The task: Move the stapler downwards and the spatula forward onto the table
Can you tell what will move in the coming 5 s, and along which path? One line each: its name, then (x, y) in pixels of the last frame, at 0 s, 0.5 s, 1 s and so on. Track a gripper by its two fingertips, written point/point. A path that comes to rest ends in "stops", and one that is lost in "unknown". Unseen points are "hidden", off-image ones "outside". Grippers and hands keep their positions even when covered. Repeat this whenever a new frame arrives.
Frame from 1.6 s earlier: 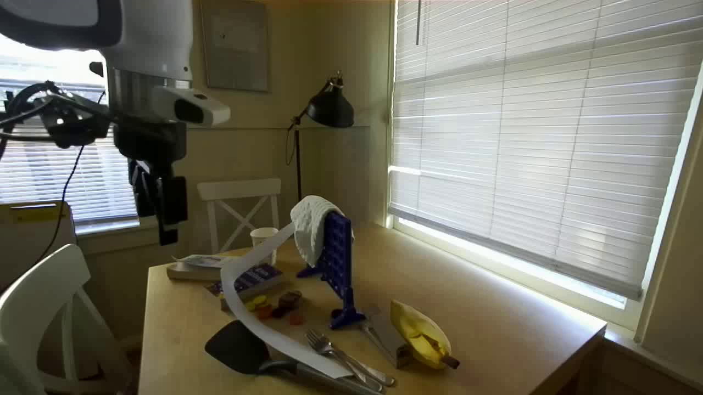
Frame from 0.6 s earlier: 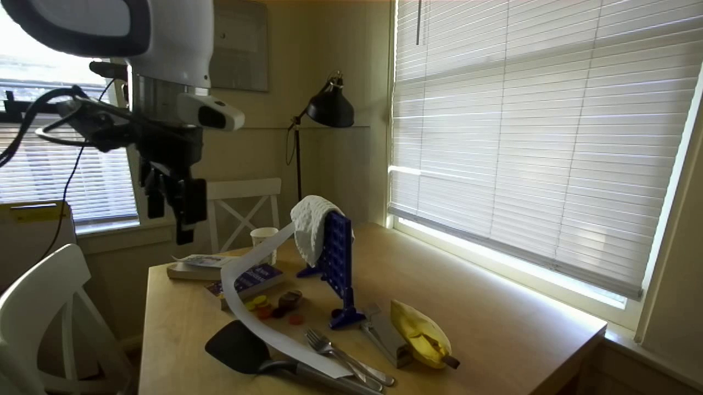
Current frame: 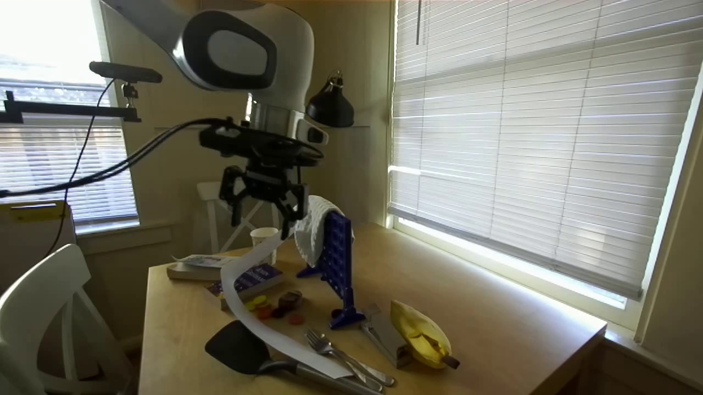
grey stapler: (386, 336) (386, 336) (386, 336) (386, 336) (386, 336) (386, 336) (388, 336) (382, 342) (372, 352) (343, 368) (311, 383)
gripper: (285, 238)/(240, 227) (363, 264)/(315, 264) (385, 284)/(338, 285) (382, 284)/(339, 291) (388, 300)/(351, 312) (396, 309)/(365, 321) (391, 322)/(375, 328) (394, 316)/(380, 321) (388, 324)/(370, 329) (326, 353)/(305, 360) (308, 366)/(286, 375)

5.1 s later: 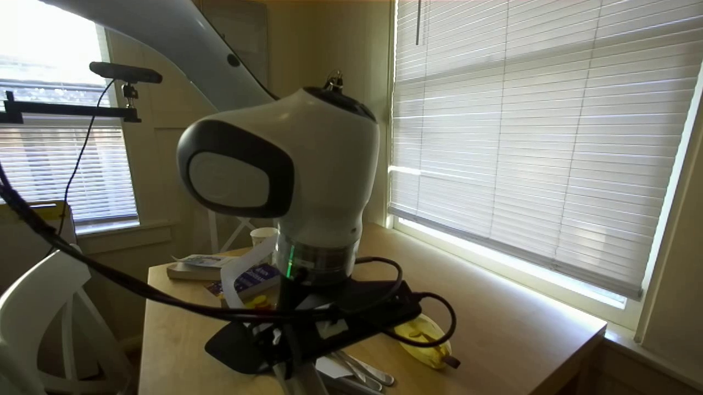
grey stapler: (303, 387) (297, 389) (290, 391) (283, 392) (277, 391) stops
gripper: (309, 365)/(286, 375) outside outside (316, 358)/(267, 386) (333, 333)/(298, 363) (337, 360)/(314, 384) (330, 376)/(321, 389) (346, 377)/outside (355, 380)/outside (354, 382)/outside (345, 386)/outside

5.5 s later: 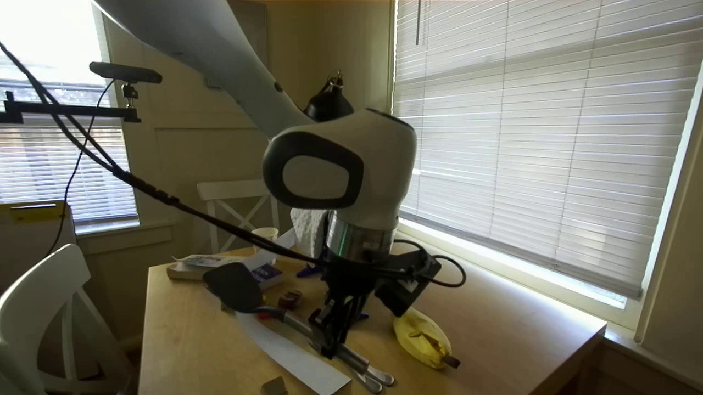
black spatula with metal handle: (282, 315) (308, 294) (334, 273) (322, 266) (305, 261) (323, 228) (353, 184) (419, 236) (424, 285) (412, 294) (414, 281)
gripper: (336, 350)/(328, 358) (376, 315)/(365, 321) (363, 313)/(350, 314) (348, 312)/(336, 312) (338, 312)/(326, 314) (329, 270)/(318, 272) (373, 240)/(361, 241) (437, 275)/(423, 276) (435, 331)/(422, 330) (425, 333)/(411, 332) (443, 304)/(432, 307)

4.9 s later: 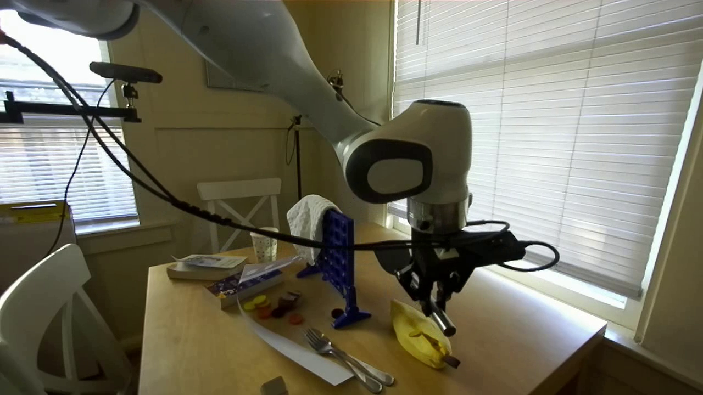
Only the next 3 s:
black spatula with metal handle: (412, 283) (419, 277) (430, 295) (435, 308) (439, 315) stops
gripper: (439, 313)/(427, 315) (452, 298)/(442, 302) (466, 321)/(457, 326) (470, 336)/(461, 341) (476, 341)/(462, 348) (490, 278)/(452, 284) (509, 225)/(452, 227)

